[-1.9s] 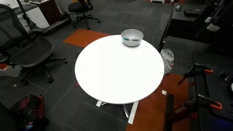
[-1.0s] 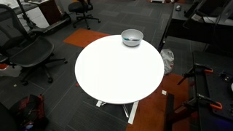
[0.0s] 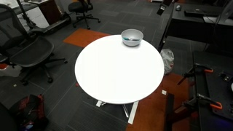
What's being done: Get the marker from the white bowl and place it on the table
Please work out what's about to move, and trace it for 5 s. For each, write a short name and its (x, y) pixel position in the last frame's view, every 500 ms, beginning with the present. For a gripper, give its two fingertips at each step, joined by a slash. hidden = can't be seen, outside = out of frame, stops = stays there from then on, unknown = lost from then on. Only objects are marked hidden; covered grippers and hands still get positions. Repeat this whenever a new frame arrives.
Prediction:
gripper: (161, 7)/(159, 14) (151, 11)/(151, 18) (146, 16)/(147, 23) (145, 17)/(146, 24) (143, 19)/(144, 26) (140, 20)/(141, 28) (137, 25)/(138, 33) (135, 29)/(136, 36) (132, 30)/(133, 37) (131, 33)/(132, 40) (131, 35)/(132, 42)

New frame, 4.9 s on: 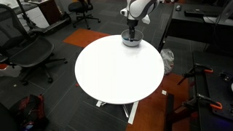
marker with teal cap: (131, 39) (131, 39) (131, 40) (132, 38) (133, 28) (134, 21) (133, 20) (135, 27) (140, 39) (142, 48) (144, 55)
gripper: (131, 34)/(132, 41) (130, 37)/(131, 43) (130, 41)/(130, 43) (131, 39)/(131, 40) (132, 29)/(132, 30) (133, 22)/(133, 23) (130, 21)/(130, 22) (133, 28)/(133, 29) (138, 40)/(138, 42) (141, 50)/(141, 52) (142, 56)/(142, 58)

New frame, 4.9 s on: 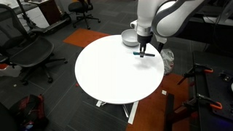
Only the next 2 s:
gripper: (142, 54)/(142, 56) (141, 55)/(140, 58) (140, 47)/(138, 55) (143, 35)/(142, 44) (150, 27)/(151, 35)

